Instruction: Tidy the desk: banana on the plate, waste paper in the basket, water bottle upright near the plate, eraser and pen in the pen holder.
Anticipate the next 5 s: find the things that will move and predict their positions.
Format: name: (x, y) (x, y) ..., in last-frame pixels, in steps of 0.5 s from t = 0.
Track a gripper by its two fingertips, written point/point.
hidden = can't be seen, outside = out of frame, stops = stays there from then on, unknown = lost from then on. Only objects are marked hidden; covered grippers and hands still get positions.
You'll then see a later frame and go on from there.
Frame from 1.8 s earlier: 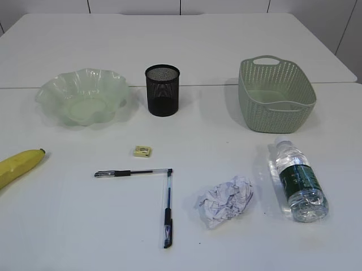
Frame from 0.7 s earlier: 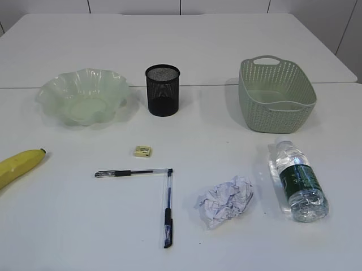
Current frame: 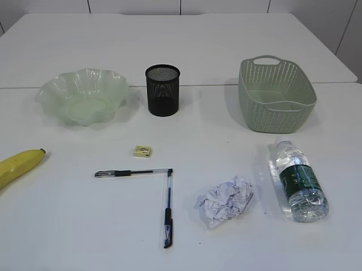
yellow banana: (14, 171) (14, 171) (14, 171) (14, 171) (14, 171) (14, 171) (14, 171) (14, 171) (14, 171) (12, 175) (11, 181)
robot's left gripper: outside outside outside outside outside outside outside outside/(8, 174) outside/(15, 175) outside/(17, 182) (0, 180)/(13, 181)

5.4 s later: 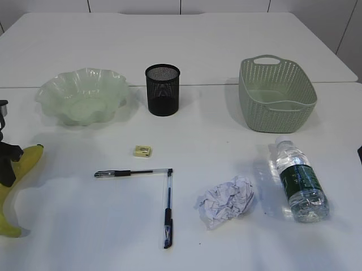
yellow banana: (13, 186) (10, 146) (20, 69) (55, 52) (77, 71) (84, 81) (85, 82) (86, 96) (78, 99) stops
robot's left gripper: (5, 182)/(17, 182) (3, 143)/(15, 143) (14, 56)/(26, 54) (64, 43)/(73, 41) (82, 73)/(90, 71) (86, 79)/(94, 76) (85, 81)/(95, 77) (83, 82)/(95, 77) (82, 82)/(96, 77) (78, 78)/(92, 74) (64, 58)/(78, 55)
robot's right gripper: outside outside outside outside (360, 158)/outside stops

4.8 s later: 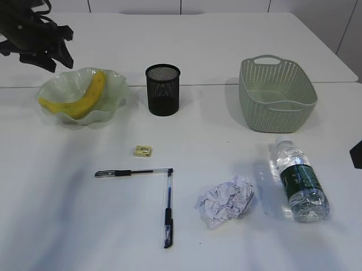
robot's left gripper: (68, 68)/(82, 65) (63, 46)/(78, 43) (28, 37)/(45, 35) outside/(5, 50) outside outside outside outside outside outside outside
robot's right gripper: (360, 160)/outside (360, 161)/outside (361, 160)/outside outside outside (361, 162)/outside (344, 169)/outside (323, 161)/(358, 156) (272, 182)/(303, 171) (254, 190)/(283, 178) (237, 182)/(265, 170)

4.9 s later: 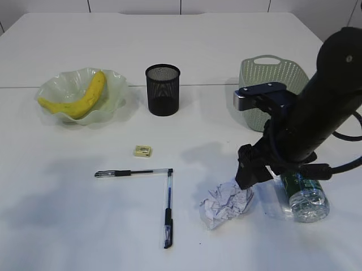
crumpled white paper: (226, 202) (226, 202) (226, 202) (226, 202) (228, 204) (226, 177) (232, 127) (274, 56) (274, 57) (273, 75) (280, 96)
robot's right gripper: (241, 185)/(270, 172) (231, 188)/(257, 175) (231, 192)/(257, 179) (225, 200)/(250, 188) (226, 206)/(245, 197) (234, 203)/(239, 201) (226, 116)/(230, 115) (283, 44)/(288, 44) (280, 54)/(285, 54) (277, 79)/(281, 79) (279, 79)/(295, 79)

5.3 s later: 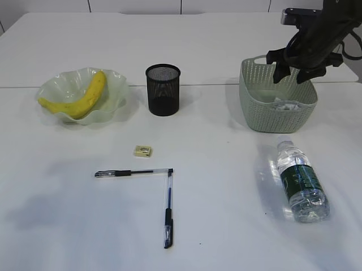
robot's right gripper: (277, 79)/(297, 79) (283, 45)/(306, 47) (297, 42)/(322, 45) (326, 99)/(354, 100) (316, 109)/(345, 110) (291, 143)/(317, 141) (278, 142)/(303, 137) (285, 152)/(311, 148) (282, 156)/(308, 154) (280, 160)/(305, 159) (276, 162)/(302, 161)

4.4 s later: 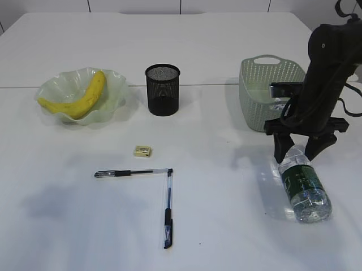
water bottle with green label: (303, 181) (300, 180) (297, 180) (297, 180) (303, 172) (322, 122) (357, 130) (361, 92) (360, 50) (357, 34) (348, 33)
robot's right gripper: (280, 160)/(305, 159) (277, 162)/(302, 161) (273, 166)/(298, 165) (277, 166)/(295, 166) (279, 156)/(298, 155) (293, 101)/(314, 100) (340, 99)/outside outside outside outside outside

